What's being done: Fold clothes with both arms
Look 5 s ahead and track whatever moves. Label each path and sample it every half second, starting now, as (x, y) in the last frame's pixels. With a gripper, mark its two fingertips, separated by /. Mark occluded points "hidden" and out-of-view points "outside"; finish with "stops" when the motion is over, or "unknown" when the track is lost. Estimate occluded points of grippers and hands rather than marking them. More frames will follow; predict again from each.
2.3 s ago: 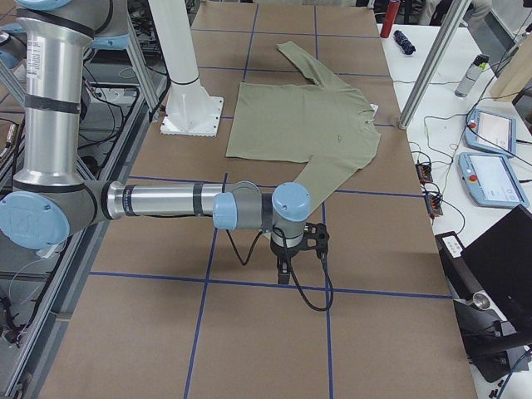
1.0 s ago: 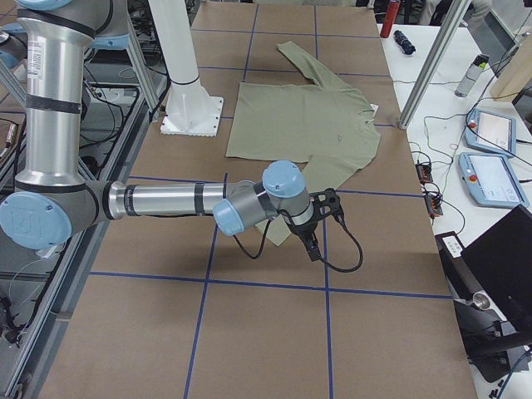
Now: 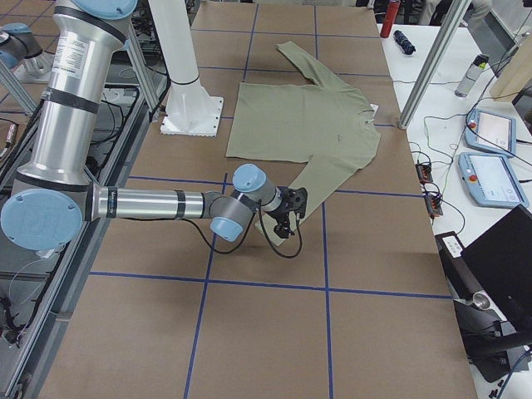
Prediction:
robot's right gripper: (296, 210)/(292, 234) (282, 211)/(277, 230) (279, 219)/(275, 237) (278, 225)/(275, 243) (279, 229)/(276, 246) (279, 229)/(277, 246) (280, 234)/(279, 242) (284, 236)/(284, 237) (294, 213)/(293, 213) (315, 170)/(315, 170) (340, 117)/(340, 117)

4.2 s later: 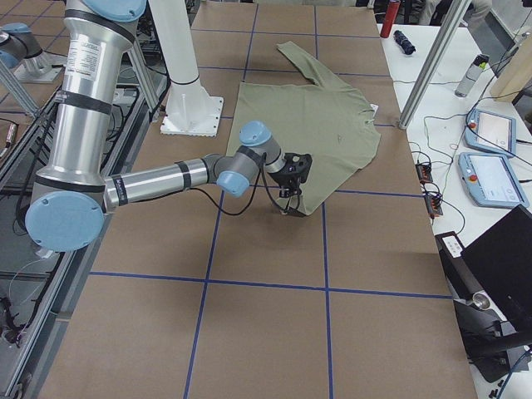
olive green long-sleeve shirt: (305, 127) (305, 124) (304, 120) stops
robot's left gripper: outside outside outside outside outside outside outside outside (315, 4)/(307, 11) (298, 23)/(290, 30) (284, 35)/(277, 43)
robot's right gripper: (300, 193)/(300, 193) (328, 143)/(328, 143) (353, 96)/(353, 96) (350, 72)/(350, 72) (332, 63)/(332, 63) (332, 62)/(332, 63) (335, 51)/(330, 59) (348, 55)/(343, 66) (360, 86)/(362, 101) (360, 139)/(369, 159) (346, 166)/(356, 188)

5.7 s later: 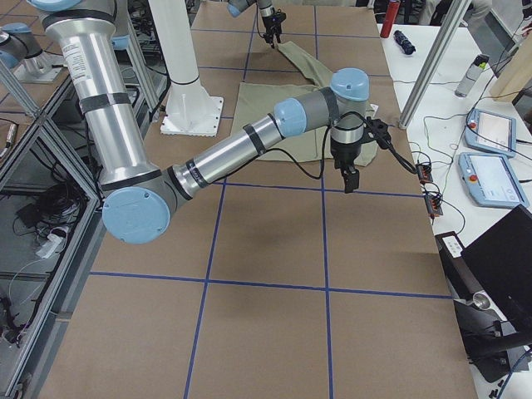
robot's left gripper: (279, 44)/(272, 50) (277, 47)/(275, 49) (281, 46)/(281, 46) (300, 42)/(300, 42) (327, 57)/(327, 58) (342, 89)/(342, 89) (318, 120)/(318, 120) (303, 129)/(303, 129) (302, 128)/(300, 130) (314, 111)/(308, 118) (325, 73)/(317, 81)
robot's right gripper: (338, 169)/(348, 192) (335, 169)/(345, 191) (329, 179)/(338, 202) (317, 196)/(324, 220) (315, 198)/(322, 222) (316, 198)/(323, 222) (316, 198)/(323, 223) (316, 198)/(323, 222) (318, 196)/(325, 221) (325, 183)/(335, 206) (330, 145)/(337, 163)

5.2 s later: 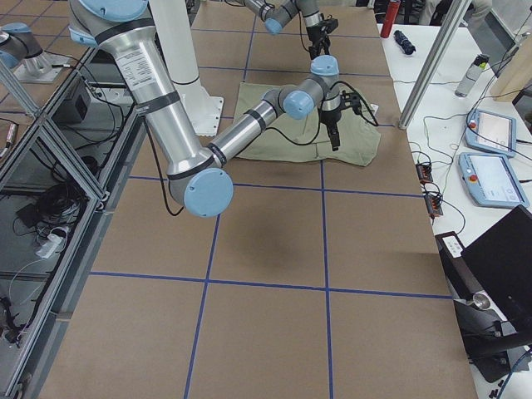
robot's left gripper: (327, 59)/(319, 67) (329, 34)/(319, 43) (326, 32)/(316, 39) stops
robot's right gripper: (330, 133)/(335, 150) (328, 115)/(329, 126) (319, 120)/(320, 126) (314, 125)/(315, 129) (316, 126)/(317, 130) (316, 129)/(316, 132) (317, 131)/(317, 131) (323, 139)/(323, 139) (324, 150)/(324, 150) (327, 154)/(327, 154) (328, 143)/(332, 149)

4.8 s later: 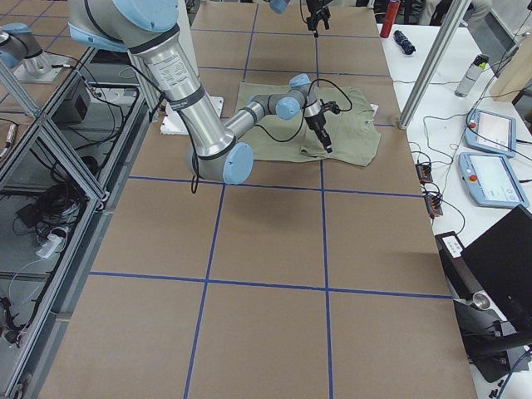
robot's left gripper: (326, 31)/(316, 39) (324, 30)/(317, 37) (305, 36)/(301, 39) (279, 55)/(278, 56) (257, 72)/(257, 75) (248, 80)/(248, 85) (245, 83)/(245, 87) (244, 83)/(244, 88) (244, 86)/(244, 88) (244, 86)/(244, 86) (245, 82)/(245, 82)
robot's right gripper: (327, 149)/(330, 152) (325, 130)/(329, 143) (297, 116)/(294, 133) (265, 125)/(258, 143) (254, 133)/(247, 151) (254, 133)/(247, 151) (254, 132)/(247, 150) (254, 132)/(247, 151) (254, 132)/(247, 151) (253, 134)/(245, 151) (248, 136)/(239, 150)

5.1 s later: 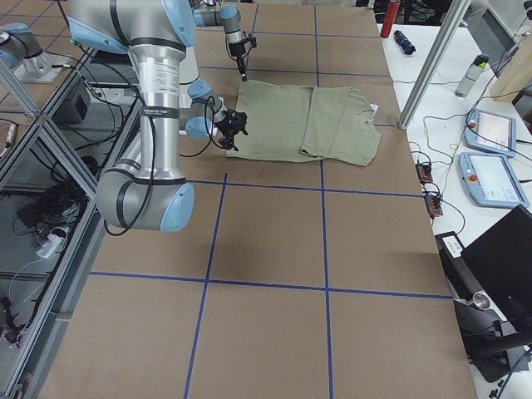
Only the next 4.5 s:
robot's left gripper: (245, 82)/(245, 82) (245, 81)/(245, 81) (245, 81)/(245, 81) (245, 81)/(245, 81) (245, 81)/(244, 81) (245, 81)/(245, 81) (244, 79)/(244, 79) (239, 49)/(239, 49) (244, 41)/(244, 41) (288, 53)/(287, 54)
robot's right gripper: (246, 136)/(237, 150) (240, 143)/(232, 157) (237, 146)/(229, 158) (235, 147)/(229, 157) (234, 150)/(228, 160) (234, 150)/(230, 157) (232, 148)/(232, 149) (221, 115)/(220, 116) (227, 101)/(227, 101) (270, 108)/(270, 109)

